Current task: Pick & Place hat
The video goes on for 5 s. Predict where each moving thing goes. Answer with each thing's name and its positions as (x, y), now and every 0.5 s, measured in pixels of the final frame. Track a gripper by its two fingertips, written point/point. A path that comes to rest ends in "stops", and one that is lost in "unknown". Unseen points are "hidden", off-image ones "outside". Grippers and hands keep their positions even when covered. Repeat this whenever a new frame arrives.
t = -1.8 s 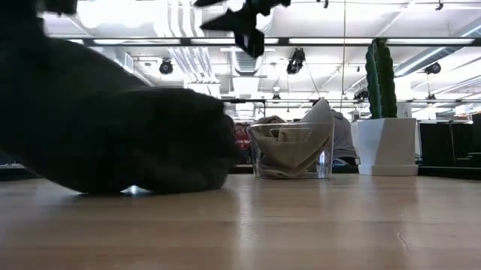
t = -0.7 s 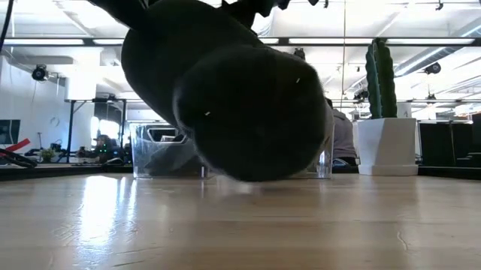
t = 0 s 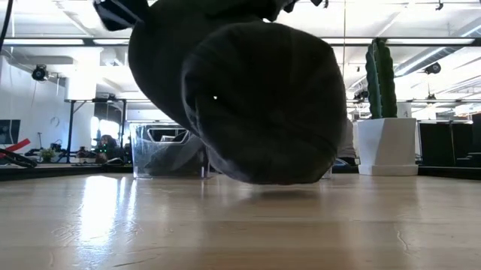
black cap: (237, 89) (233, 64) (230, 42) (232, 38) (228, 38) (224, 46) (196, 61) (172, 78) (178, 101) (183, 124) (186, 138)
robot's left gripper: (155, 29)/(153, 21) (114, 37)/(128, 20) (142, 1)/outside outside (183, 15)/outside (191, 14)/(191, 13) (152, 21)/(152, 21) (161, 56)/(161, 56) (185, 98)/(185, 98) (182, 131)/(183, 131) (186, 109)/(189, 111)
robot's right gripper: (208, 14)/(208, 15) (211, 20)/(211, 20) (216, 13)/(216, 13) (218, 12)/(218, 12) (217, 10)/(217, 9) (213, 6)/(214, 5) (217, 7)/(223, 6) outside/(268, 6) (278, 11)/(287, 17) (285, 20)/(294, 25) (285, 23)/(294, 27)

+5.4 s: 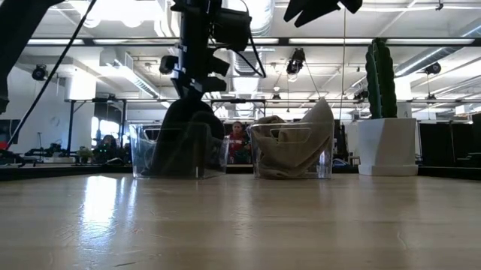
robot's left gripper: (187, 106)/(191, 109) (193, 66)/(199, 69) outside outside outside (123, 0)/outside (125, 16)/outside (124, 47)/(109, 28) (117, 58)/(105, 48) (115, 64)/(102, 53) (115, 65)/(102, 54)
robot's right gripper: (286, 22)/(294, 26) (285, 15)/(292, 21) outside outside/(354, 8) (382, 1)/(375, 17) (390, 26)/(381, 40) (394, 99)/(386, 109) stops

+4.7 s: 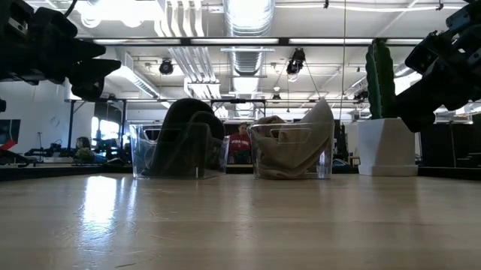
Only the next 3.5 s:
robot's right gripper: (394, 102)/(386, 112) (394, 102)/(386, 112) (390, 53)/(379, 63) (402, 52)/(389, 59) (401, 55)/(388, 65) stops

